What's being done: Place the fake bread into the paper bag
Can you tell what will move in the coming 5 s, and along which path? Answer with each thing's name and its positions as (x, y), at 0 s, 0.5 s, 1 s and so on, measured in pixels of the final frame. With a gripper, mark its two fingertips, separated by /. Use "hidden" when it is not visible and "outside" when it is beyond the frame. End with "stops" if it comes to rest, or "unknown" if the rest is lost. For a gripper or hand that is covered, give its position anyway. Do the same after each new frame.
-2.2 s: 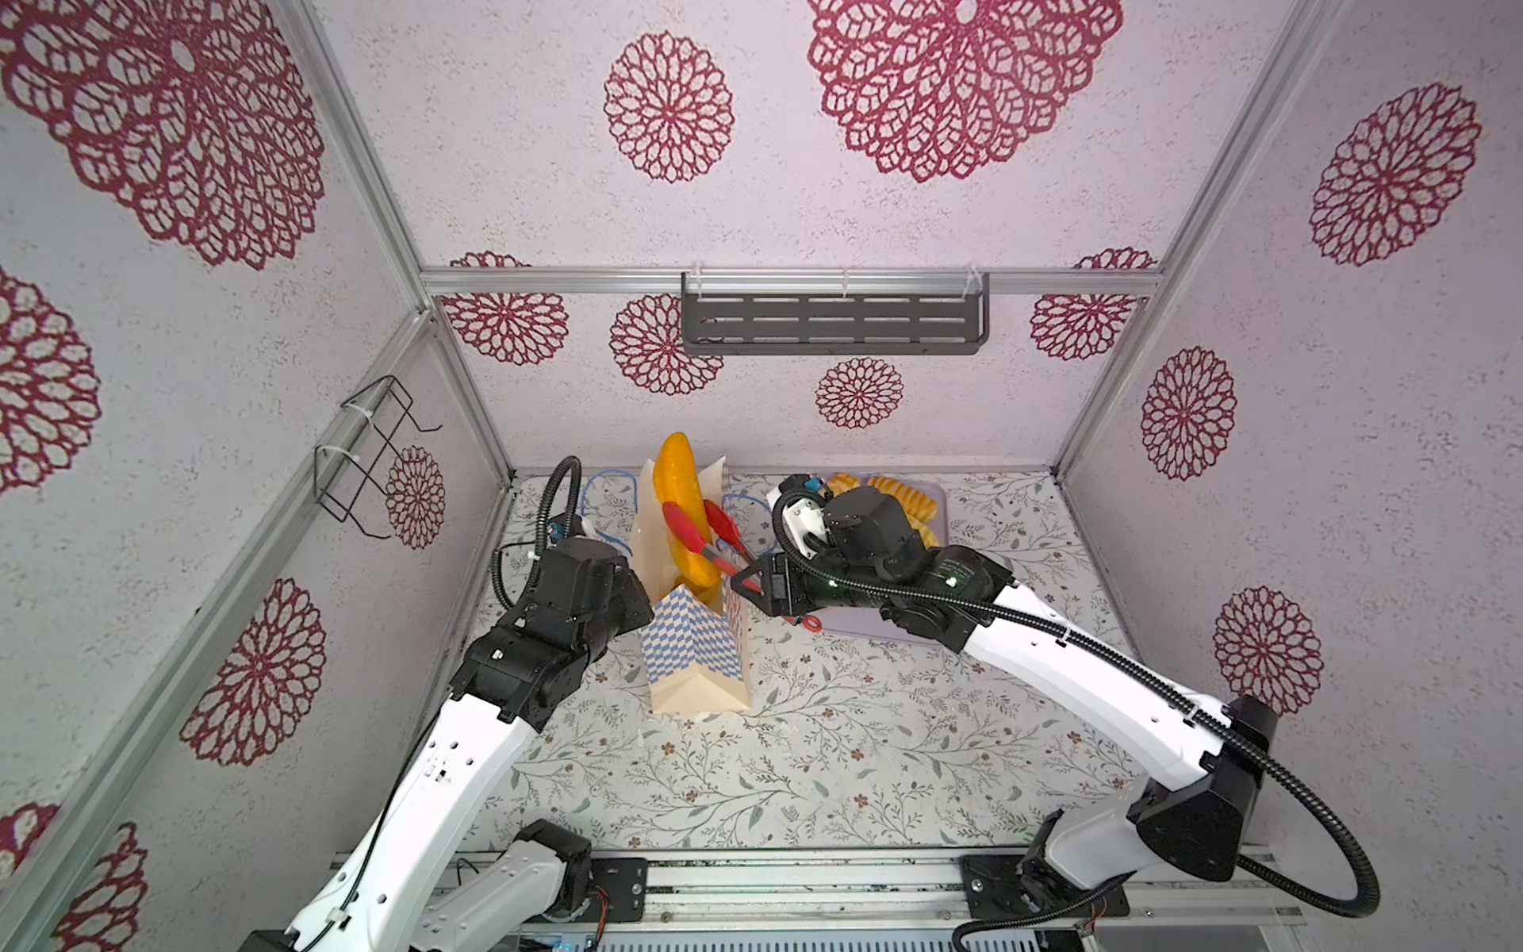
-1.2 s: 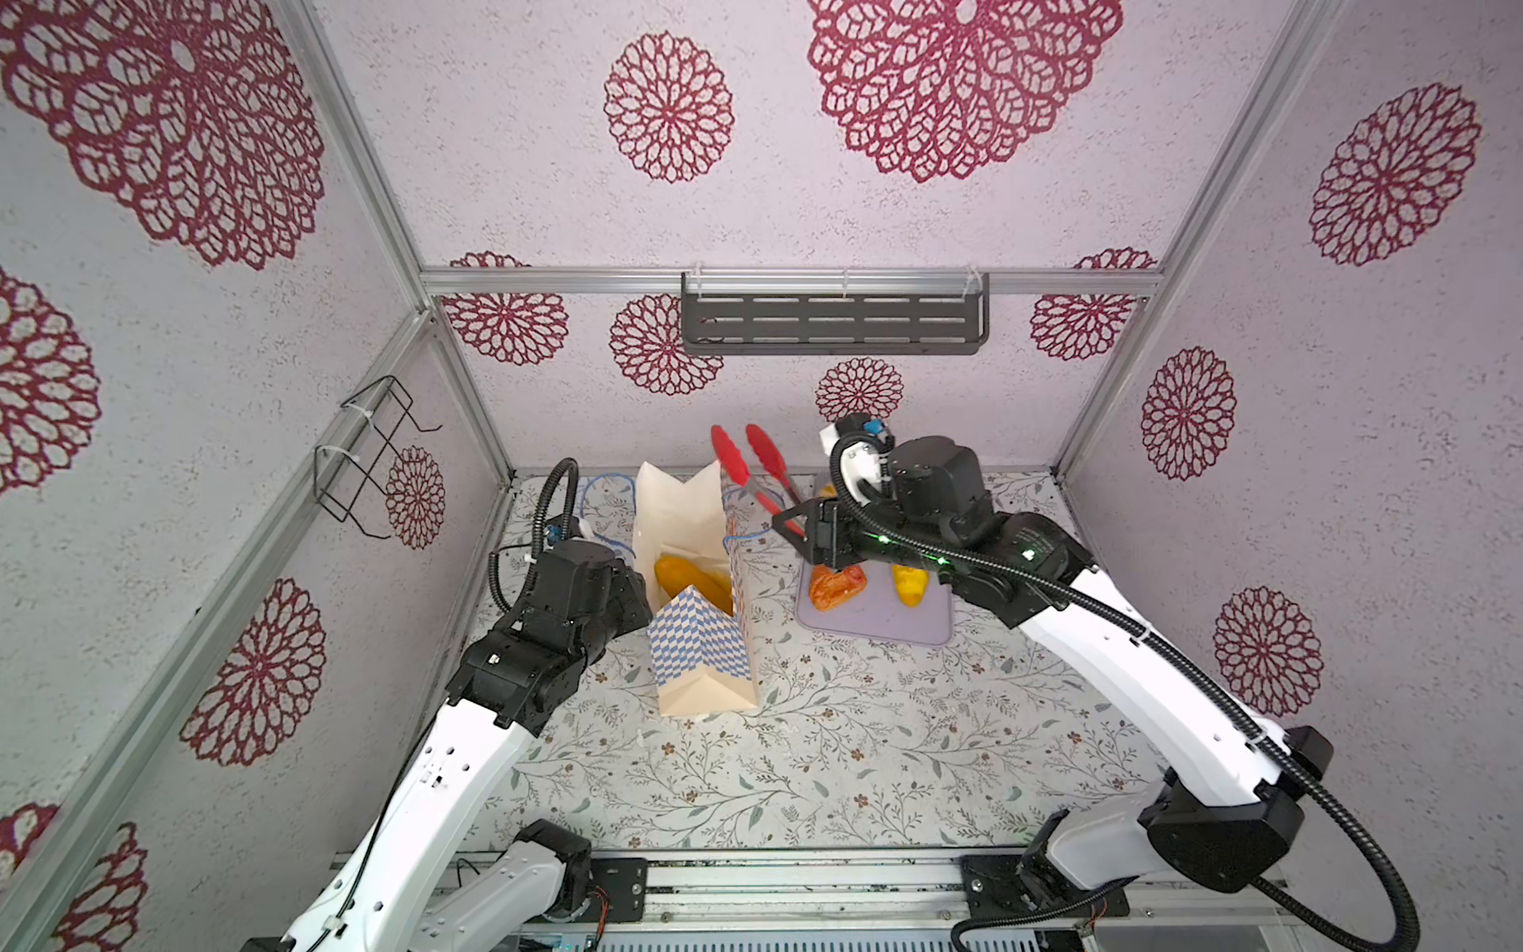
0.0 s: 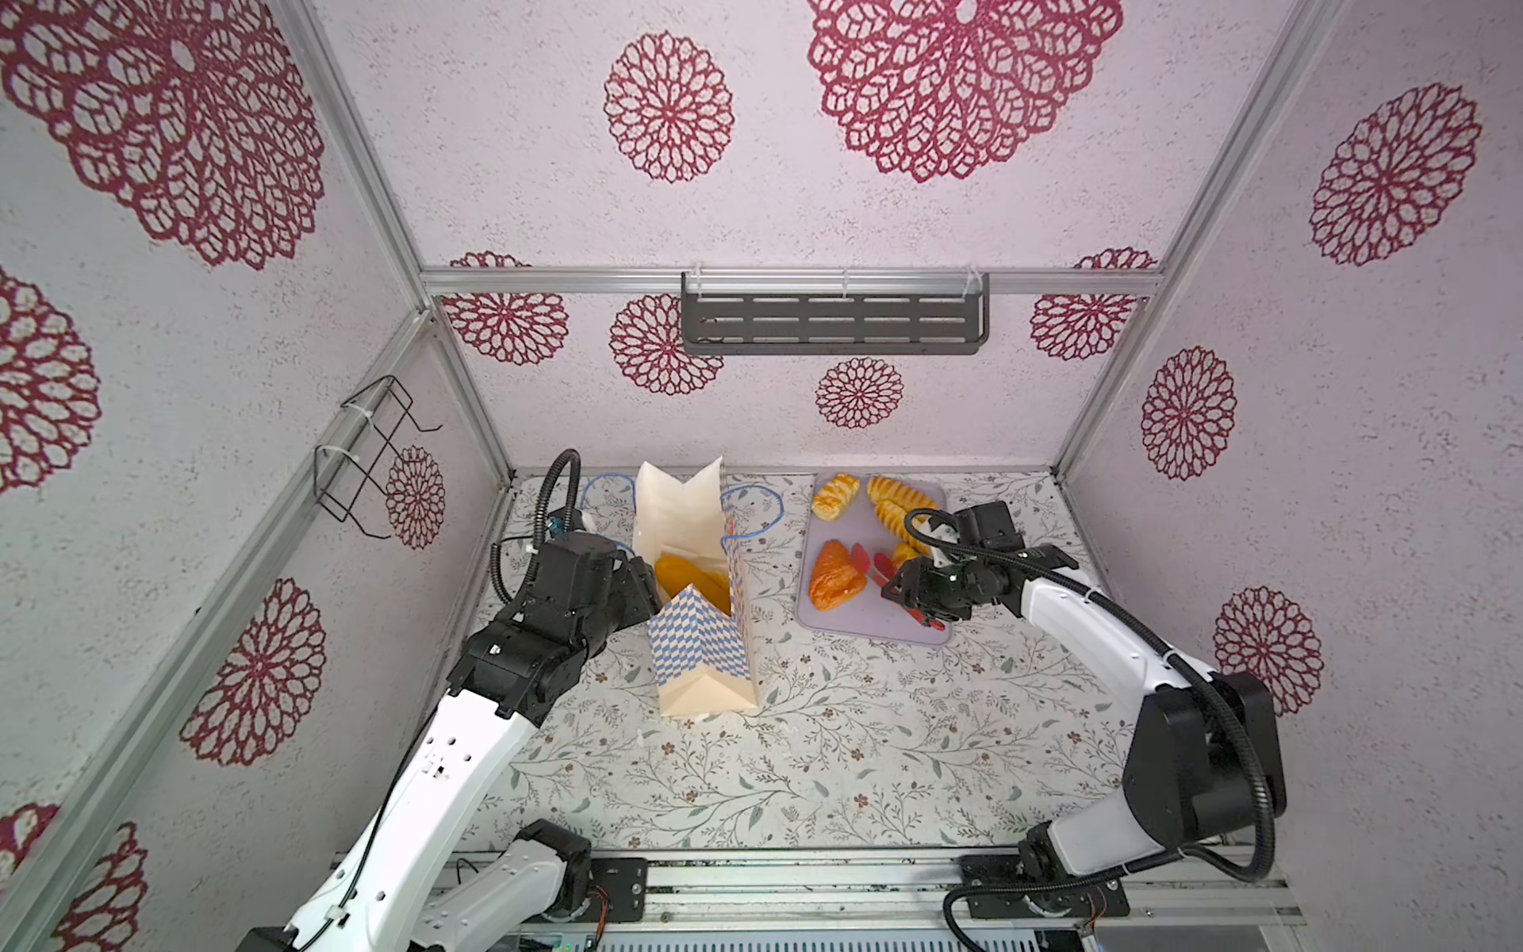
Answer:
red tongs: (892, 588) (887, 587) (883, 586) (881, 587) (884, 578) (892, 548) (879, 493) (812, 461) (764, 503) (753, 539) (757, 535)
orange triangular pastry: (835, 576) (835, 576) (835, 576) (835, 573) (839, 566) (843, 531) (823, 468) (743, 433) (691, 481) (688, 530) (695, 535)
robot's right gripper: (884, 592)/(908, 601) (875, 590)/(896, 598) (870, 589)/(890, 598) (869, 593)/(885, 600) (880, 591)/(891, 595) (888, 562)/(899, 566) (892, 497)/(903, 502) (811, 478)/(821, 478) (761, 528)/(773, 526) (756, 558)/(770, 554) (748, 556)/(772, 548)

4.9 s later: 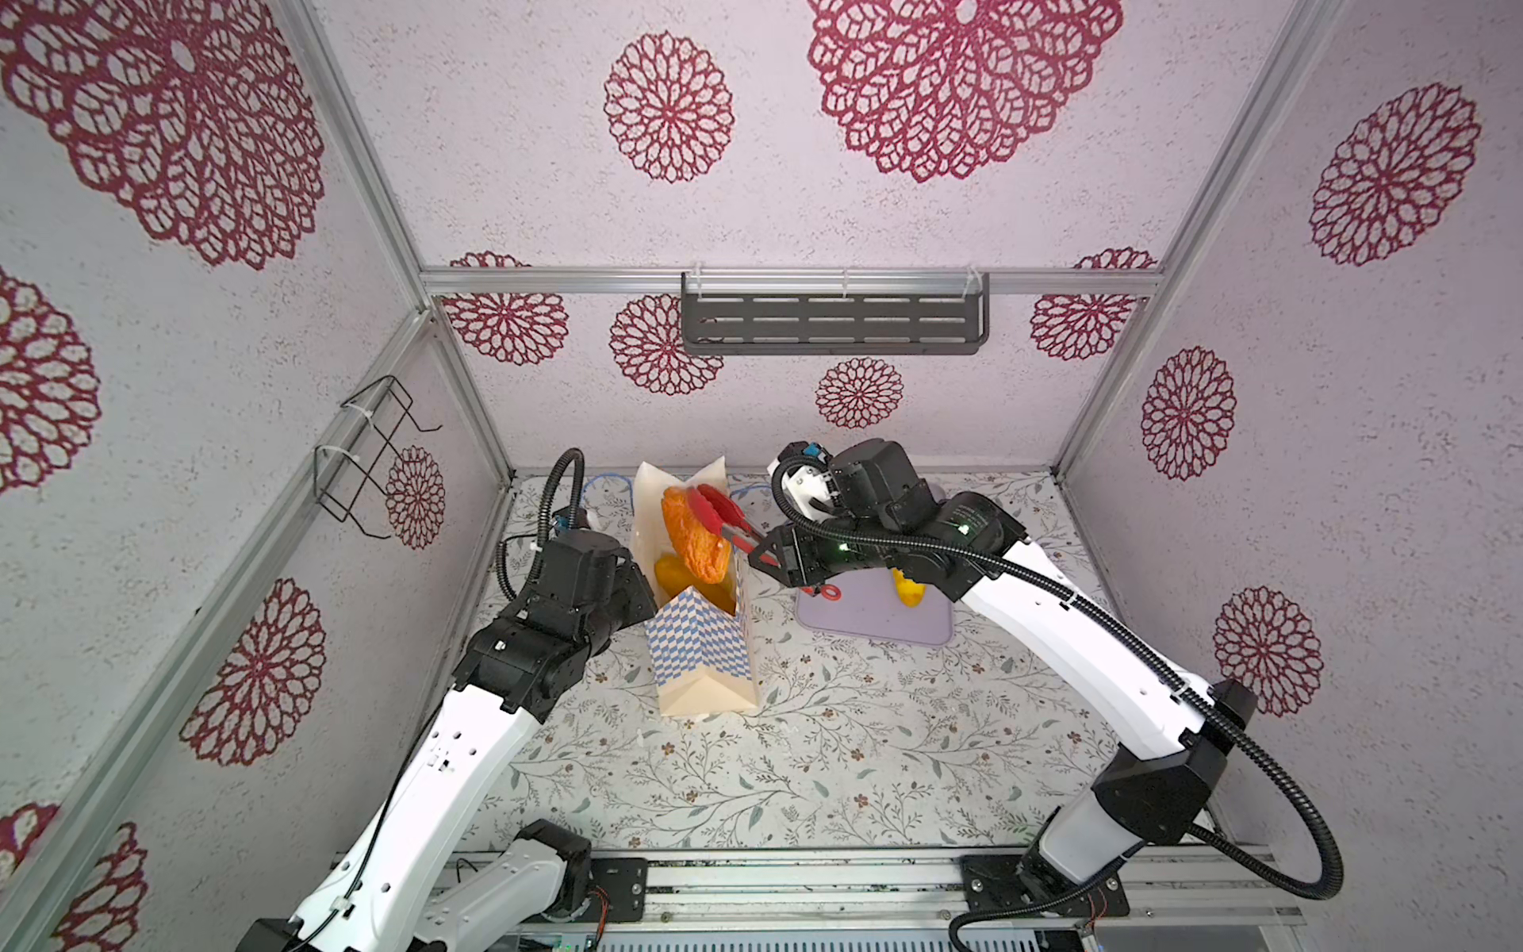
red tongs: (757, 540) (765, 518) (888, 478) (963, 568) (950, 585) (936, 597) (928, 595) (927, 594) (906, 541) (858, 488) (770, 520)
yellow croissant: (909, 574) (909, 574) (909, 574) (909, 574) (909, 574) (909, 573) (909, 571) (907, 567) (872, 505) (811, 437) (706, 473)
robot's right gripper: (751, 559)/(773, 552) (752, 536)/(773, 529) (883, 484)/(906, 486) (946, 576)/(970, 584) (936, 595)/(965, 604) (922, 608)/(955, 616) (918, 605)/(951, 610) (919, 606)/(944, 609) (909, 579)/(930, 583) (855, 501)/(875, 501) (772, 537)/(791, 530)

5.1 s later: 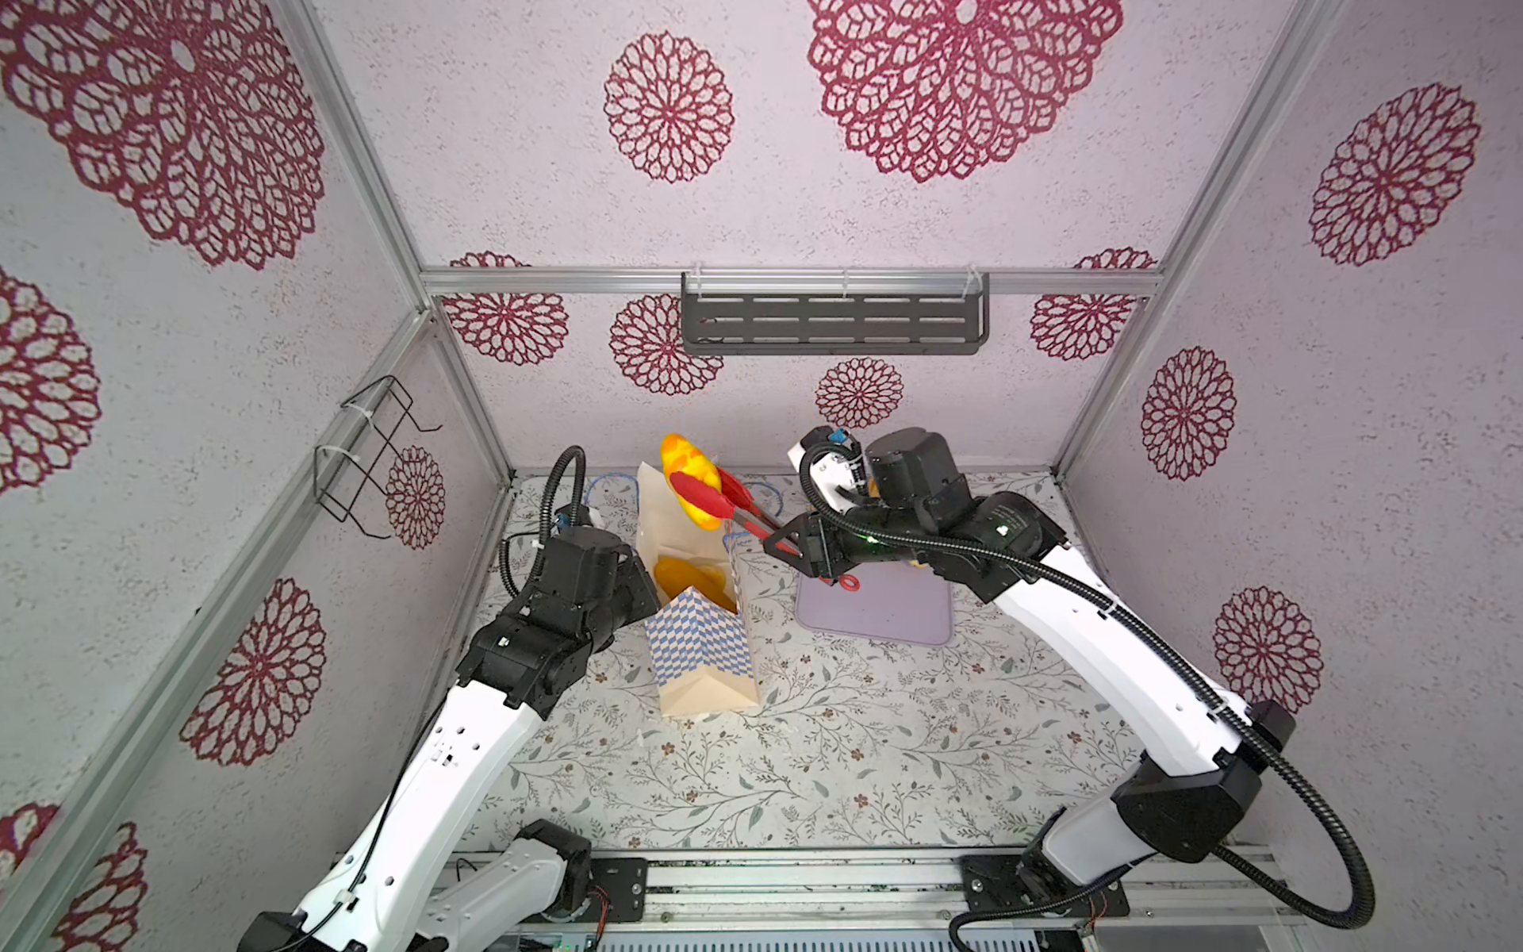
red tongs: (759, 526) (754, 550) (754, 545) (757, 529) (783, 508) (942, 478) (973, 547) (957, 555) (946, 566) stops
yellow croissant: (693, 481) (688, 514) hidden hidden hidden hidden hidden hidden hidden hidden hidden
robot's right gripper: (766, 546)/(785, 538) (759, 572)/(779, 563) (752, 584)/(777, 570) (749, 576)/(776, 561) (769, 528)/(798, 513) (926, 494)/(958, 494) (959, 553)/(980, 563) (942, 553)/(959, 565) (936, 570)/(952, 582) stops

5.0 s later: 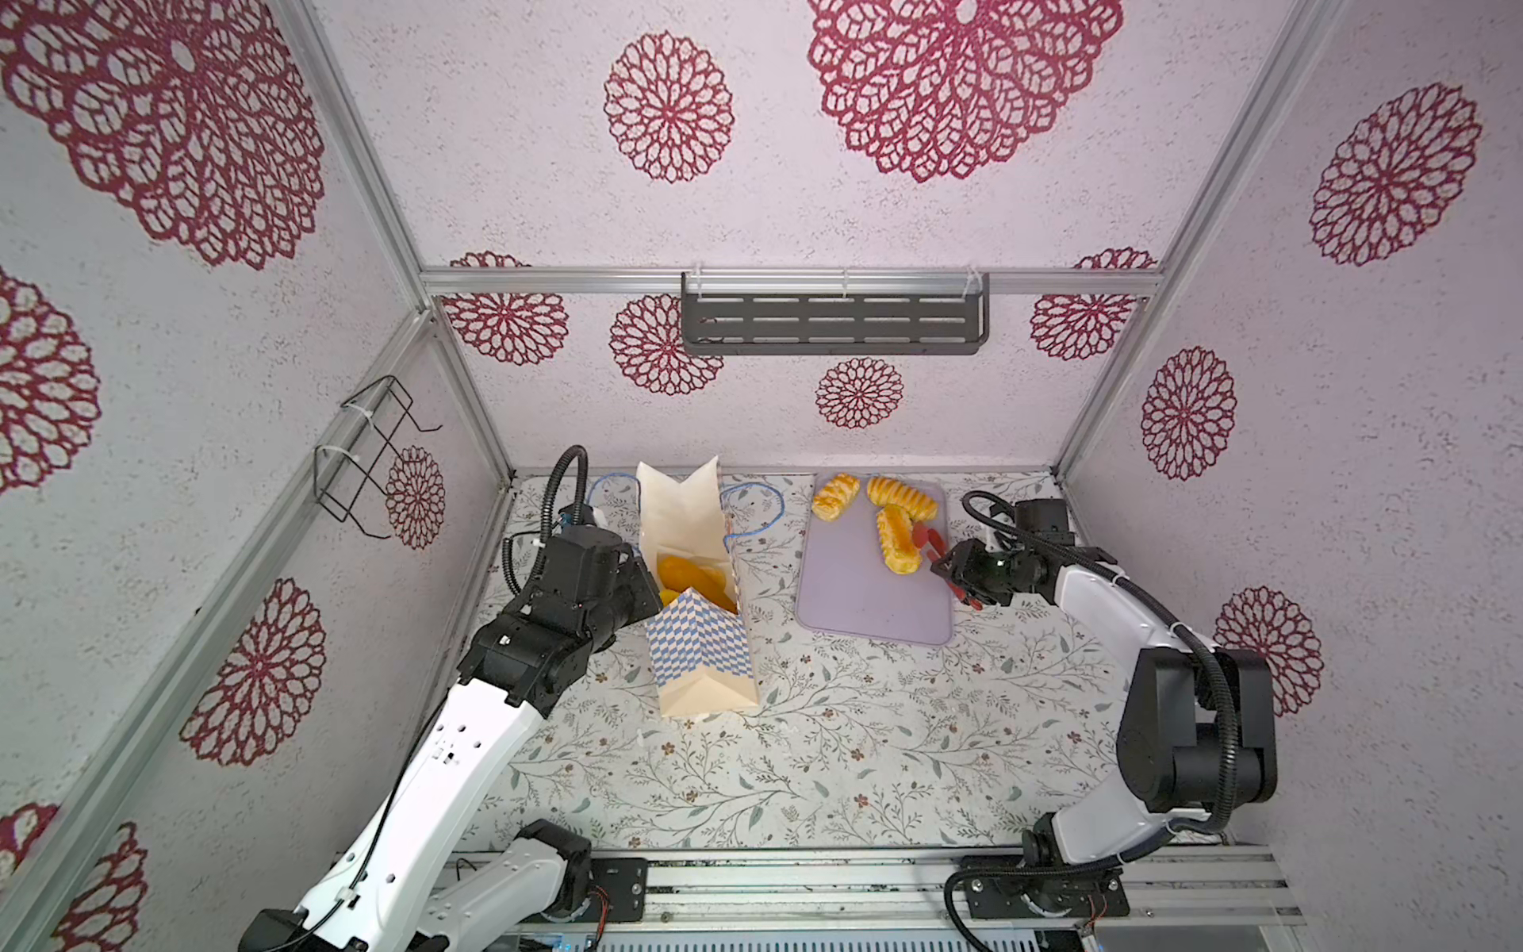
red tongs: (945, 566) (945, 566) (938, 569) (935, 571) (933, 574) (910, 544) (887, 510) (861, 485) (783, 550) (770, 562) (764, 567)
long golden bread roll: (897, 540) (897, 540) (897, 540) (896, 540) (895, 540) (860, 497) (820, 446) (780, 407) (697, 486) (689, 501) (687, 517)
robot's right gripper: (934, 567)/(952, 579) (932, 568)/(955, 581) (926, 572)/(948, 585) (926, 576)/(948, 589) (923, 578)/(942, 591) (929, 576)/(939, 585) (932, 537)/(942, 545) (864, 504)/(873, 504) (789, 565)/(802, 561) (770, 581)/(788, 575) (759, 591)/(780, 583)

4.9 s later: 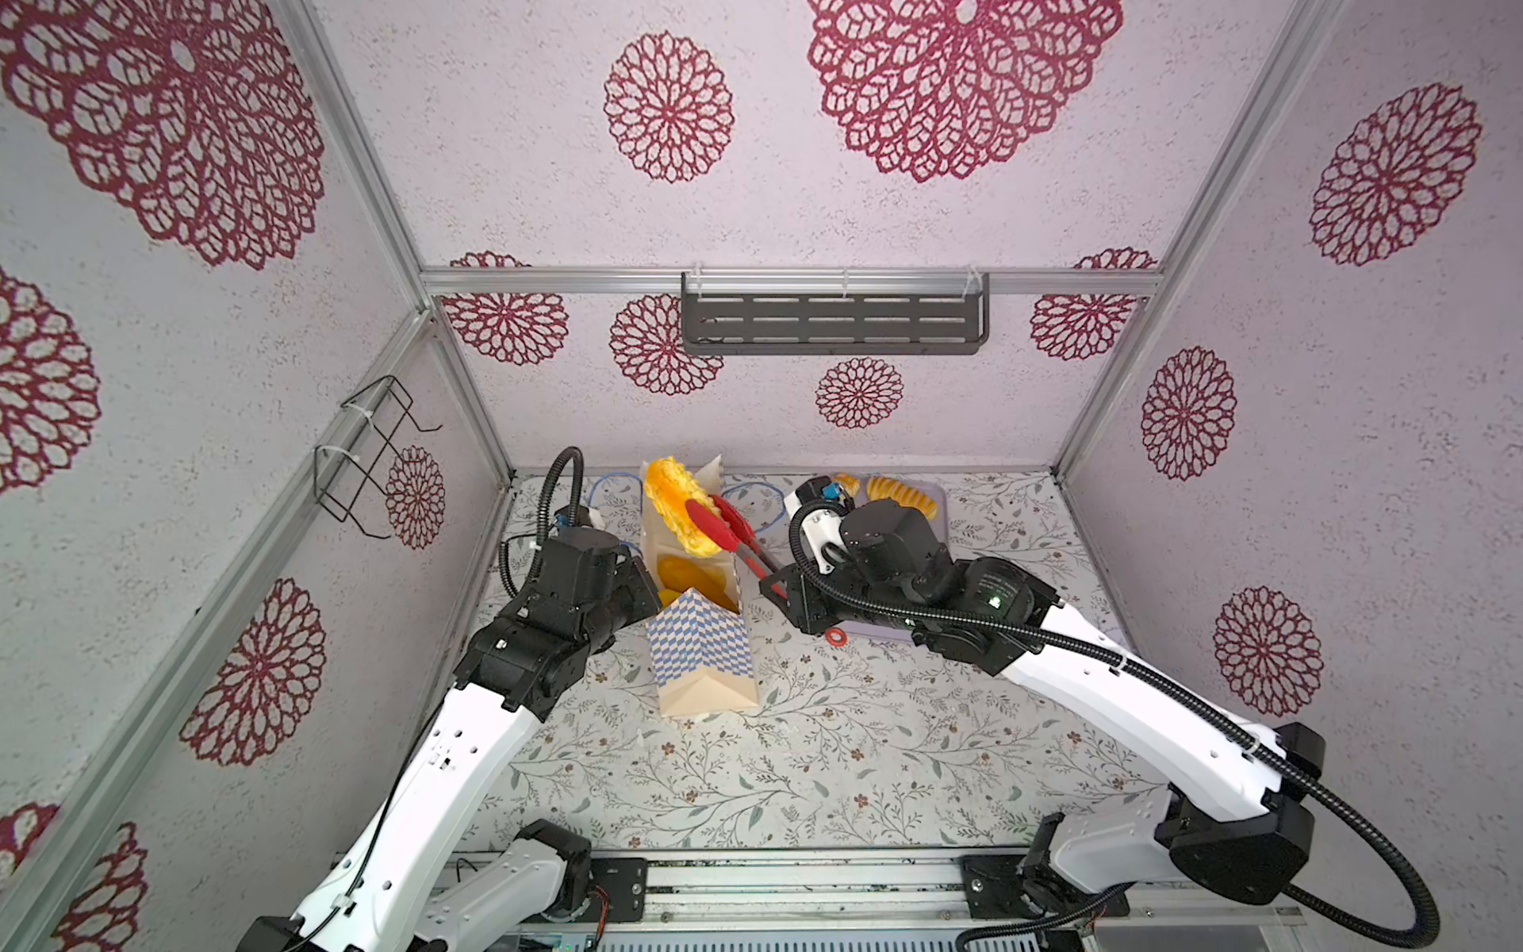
red tongs: (764, 566) (764, 569) (784, 529) (905, 479) (921, 521) (889, 523) (872, 524) (860, 525) (857, 526) (857, 532) (870, 530)
long golden bread roll: (683, 507) (712, 585) stops
robot's right gripper: (760, 588)/(781, 580) (754, 594)/(784, 582) (769, 555)/(798, 544) (889, 487)/(917, 487) (903, 529)/(922, 538) (871, 525)/(887, 538) (861, 527)/(879, 542) (848, 524)/(867, 539) (847, 524)/(866, 539) (850, 533)/(862, 543) (866, 538)/(876, 546)

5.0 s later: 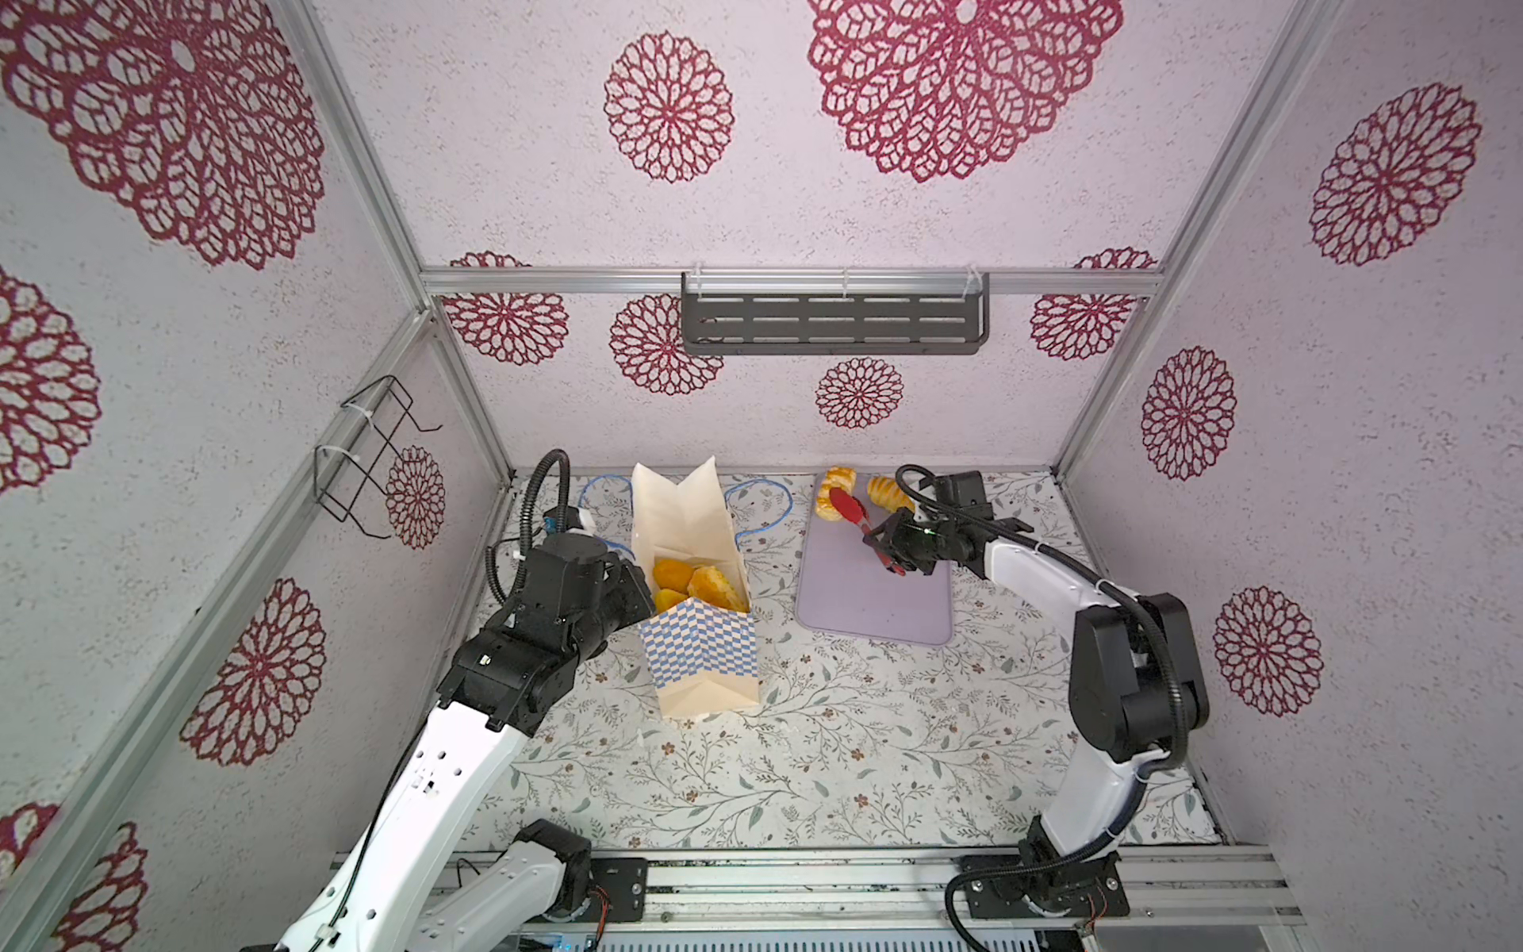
red tongs: (869, 531) (888, 521) (838, 486) (793, 543) (784, 572) (783, 585) (778, 564) (880, 481) (943, 520) (959, 511) (950, 505)
small braided bread: (835, 493) (847, 469) (765, 404) (706, 473) (702, 516) (697, 540) (676, 607) stops
robot's right gripper: (866, 538)/(876, 546) (885, 532)/(896, 539) (840, 503)/(853, 501) (796, 575)/(808, 569) (783, 611)/(801, 602) (779, 610)/(801, 598) (777, 584)/(800, 570) (877, 498)/(903, 495) (953, 527)/(972, 536) (946, 508)/(962, 519) (938, 512)/(952, 523)

